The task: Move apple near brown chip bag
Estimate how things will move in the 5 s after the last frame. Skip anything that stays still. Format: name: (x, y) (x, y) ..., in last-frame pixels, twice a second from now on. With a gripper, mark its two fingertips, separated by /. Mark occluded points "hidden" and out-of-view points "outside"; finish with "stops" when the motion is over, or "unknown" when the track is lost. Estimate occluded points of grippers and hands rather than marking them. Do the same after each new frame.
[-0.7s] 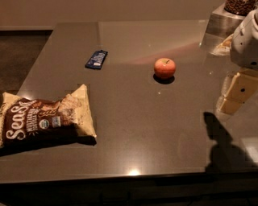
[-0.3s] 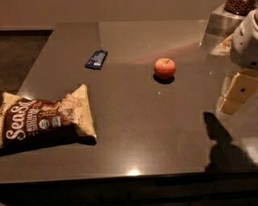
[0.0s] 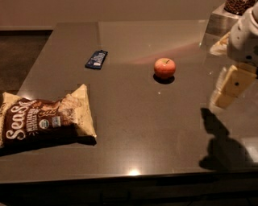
red apple: (165, 68) (165, 68) (165, 68) (165, 68) (165, 68) (164, 70) (159, 66) (153, 61) (139, 61) (124, 66) (112, 76)
robot gripper: (214, 110)/(211, 51) (191, 91)/(197, 45) (175, 82)/(185, 48) (163, 80)/(174, 55) (157, 79)/(168, 61) (158, 78)/(163, 64) (155, 74)/(158, 60) (149, 70)/(152, 54) (137, 71)/(139, 53) (123, 77)/(124, 58) (113, 86)/(112, 67)

